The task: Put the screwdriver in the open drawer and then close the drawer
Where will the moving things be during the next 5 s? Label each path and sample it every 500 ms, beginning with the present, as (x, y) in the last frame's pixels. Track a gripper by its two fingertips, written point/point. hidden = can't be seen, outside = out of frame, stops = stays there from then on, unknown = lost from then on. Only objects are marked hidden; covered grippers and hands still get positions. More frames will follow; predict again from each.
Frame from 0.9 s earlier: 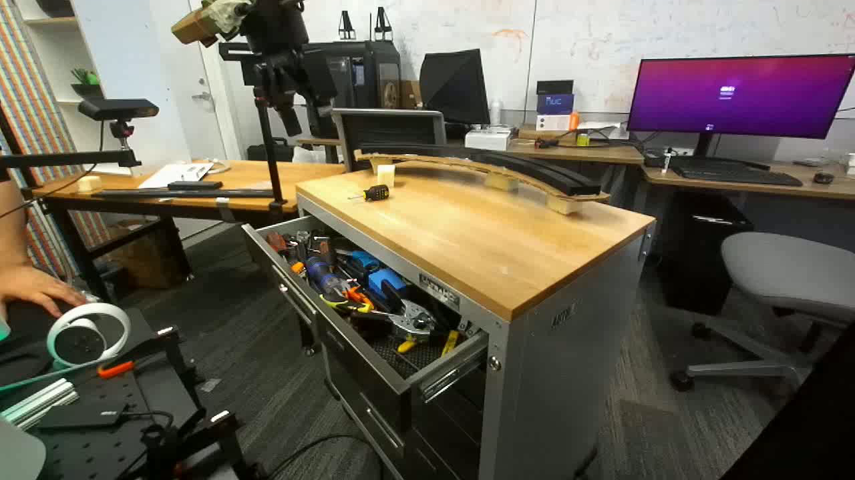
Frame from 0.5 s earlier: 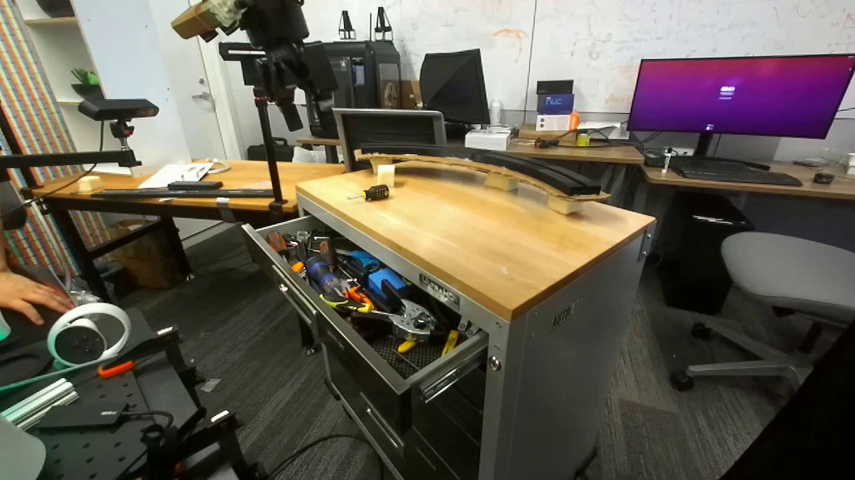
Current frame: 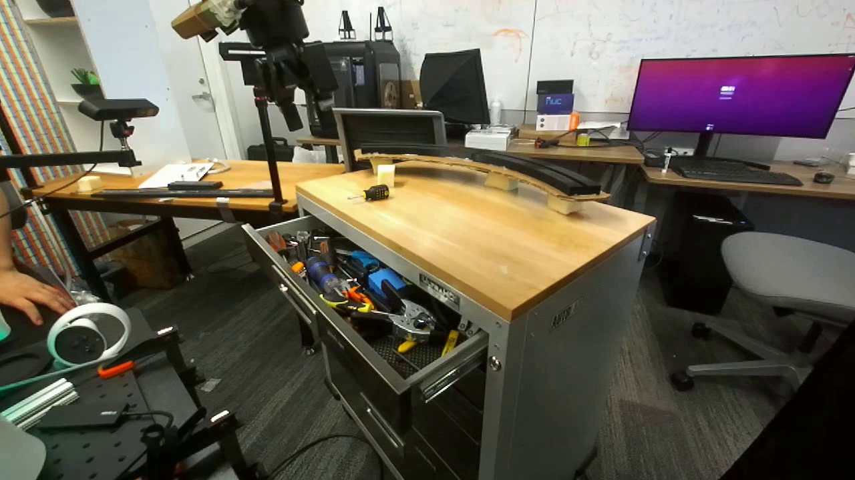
black and yellow stubby screwdriver: (371, 193) (371, 193) (371, 193) (371, 193) (371, 193) (371, 193) (337, 197) (308, 246) (305, 252) (305, 252) hidden
black metal tool drawer: (362, 301) (362, 301) (362, 301) (362, 301) (362, 301) (362, 301) (362, 301) (362, 301) (362, 301) (366, 300) (381, 294)
gripper: (331, 129)/(299, 131) (334, 142)/(302, 142) (344, 173)/(316, 168) (361, 189)/(338, 181) (386, 191)/(371, 187) (384, 195)/(375, 192) (351, 199)/(340, 198) (315, 219)/(294, 217) (309, 234)/(275, 231) (297, 281)/(277, 275) (304, 279)/(301, 276)

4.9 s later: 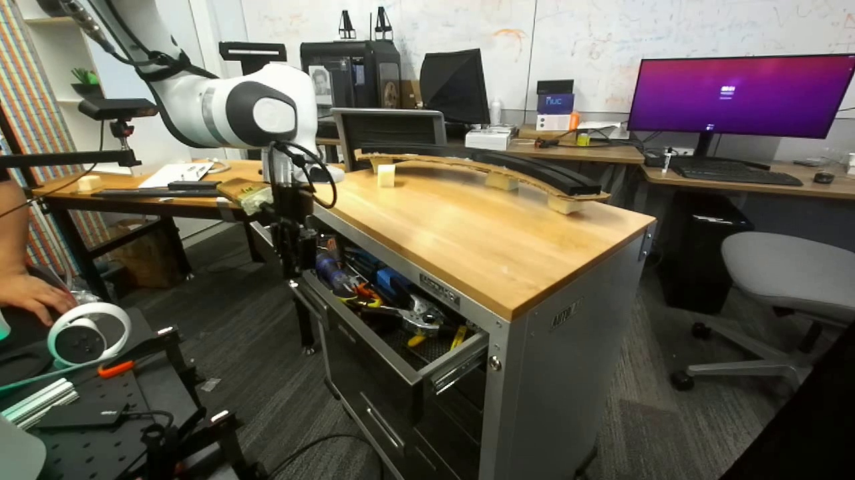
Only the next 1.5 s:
black metal tool drawer: (374, 297) (402, 285) (412, 280) (421, 276)
gripper: (298, 285)/(291, 280) (332, 271)/(332, 271) (358, 274)/(358, 274) (360, 254)/(352, 249)

